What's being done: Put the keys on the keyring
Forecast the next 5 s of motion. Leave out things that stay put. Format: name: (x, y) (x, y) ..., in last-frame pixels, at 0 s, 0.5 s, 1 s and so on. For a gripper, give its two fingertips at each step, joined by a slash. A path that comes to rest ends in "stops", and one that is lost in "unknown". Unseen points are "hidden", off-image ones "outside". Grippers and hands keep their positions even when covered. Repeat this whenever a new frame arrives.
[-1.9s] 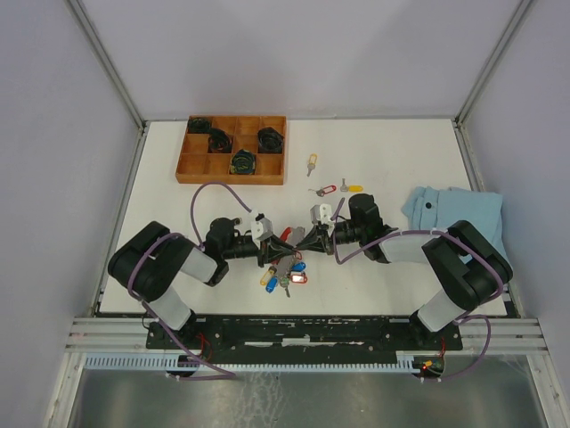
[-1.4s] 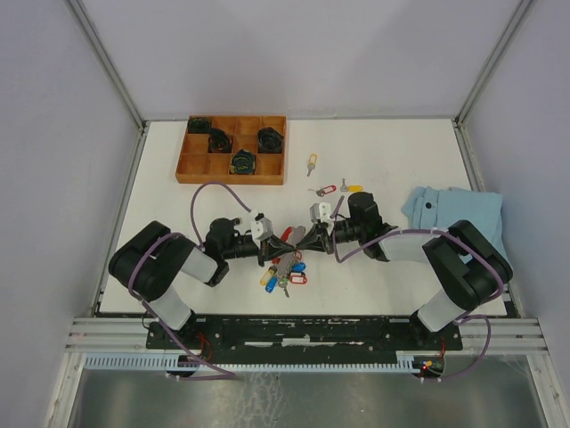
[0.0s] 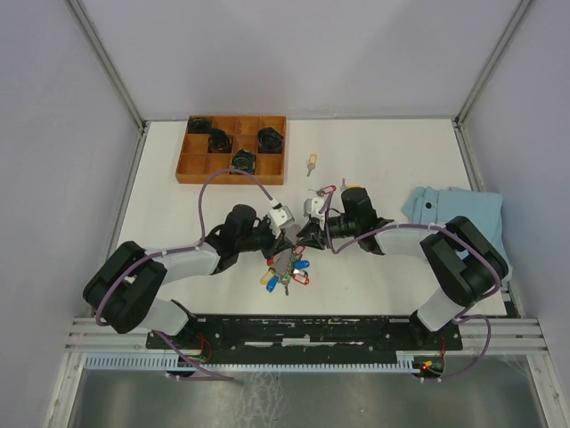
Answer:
robot's right gripper: (297, 243)/(297, 237) (295, 241)/(295, 241) (292, 237)/(292, 237) (288, 235)/(288, 235) (292, 242)/(292, 242) stops

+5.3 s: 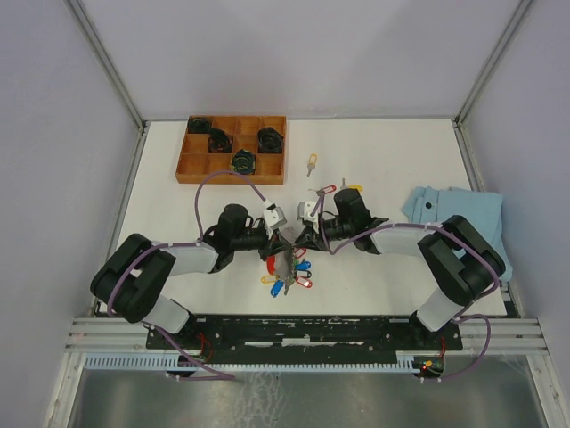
key with red tag: (299, 251) (299, 251) (299, 251) (299, 251) (299, 251) (299, 251) (297, 249) (295, 246) (292, 242) stops
robot's left gripper: (292, 247)/(292, 247) (292, 246)/(292, 247) (292, 243)/(293, 245) (291, 241)/(292, 245) (291, 245)/(291, 245) (289, 243)/(289, 243) (288, 239)/(288, 239) (284, 235)/(284, 235) (279, 228)/(279, 228) stops
robot's right gripper: (295, 245)/(295, 243) (294, 245)/(294, 245) (294, 242)/(294, 242) (294, 241)/(294, 241) (294, 242)/(294, 242) (298, 241)/(299, 233) (304, 241)/(312, 228) (326, 240)/(342, 233) (333, 242)/(345, 241) (333, 233)/(339, 233) (334, 234)/(334, 234)

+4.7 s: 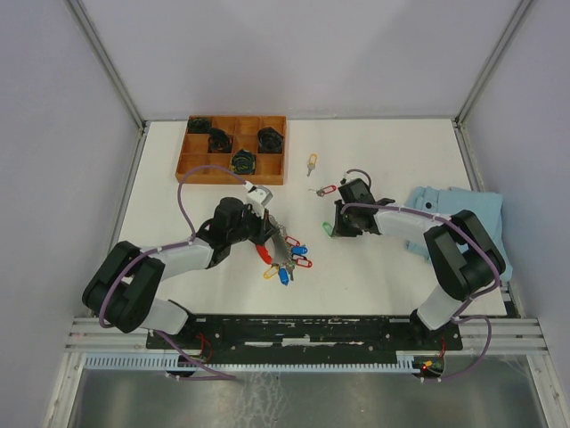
key with green tag: (330, 230) (330, 230) (331, 234) (331, 239) (330, 234) hidden (345, 252) (343, 256) hidden (341, 249) (343, 247)
robot's left gripper: (278, 230)/(278, 230) (278, 231)/(278, 231) (284, 234)/(284, 234) stops
robot's right gripper: (334, 233)/(337, 233) (333, 233)/(333, 233) (336, 228)/(336, 228) (335, 234)/(335, 234) (333, 228)/(333, 228) (352, 210)/(352, 210) (350, 242)/(350, 242) (339, 254)/(351, 253) (332, 268)/(342, 266) (323, 236)/(332, 235) (335, 231)/(343, 230)

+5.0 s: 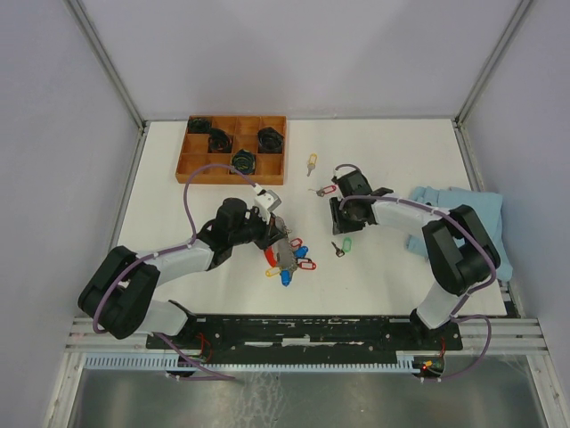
key with green tag: (343, 247) (345, 251) (346, 255) (346, 258) (347, 258) (348, 257) (347, 258) (347, 258) (343, 255) (330, 247) (321, 244)
robot's right gripper: (335, 232)/(343, 230) (351, 245)/(354, 244) (351, 255)/(360, 253) (336, 255)/(342, 251) (339, 258)/(343, 254) (343, 255)/(343, 254) (343, 254)/(343, 254) (343, 254)/(344, 254) (342, 254)/(342, 254) (329, 240)/(329, 240) (325, 240)/(325, 240)

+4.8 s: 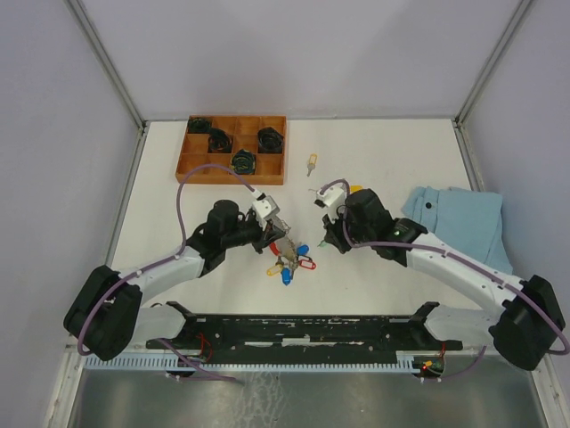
key with red tag: (295, 248) (295, 251) (296, 255) (296, 257) (295, 259) stops
key with green tag: (324, 243) (315, 249) (306, 254) (303, 252) (300, 251) (297, 251) stops
robot's left gripper: (285, 234)/(285, 234) (288, 241)/(288, 241) (289, 244)/(289, 244) (289, 246)/(289, 246) stops
robot's right gripper: (325, 238)/(325, 238) (313, 244)/(313, 244) (305, 255)/(305, 255) (304, 250)/(304, 250) (304, 247)/(304, 247) (296, 247)/(296, 247) stops

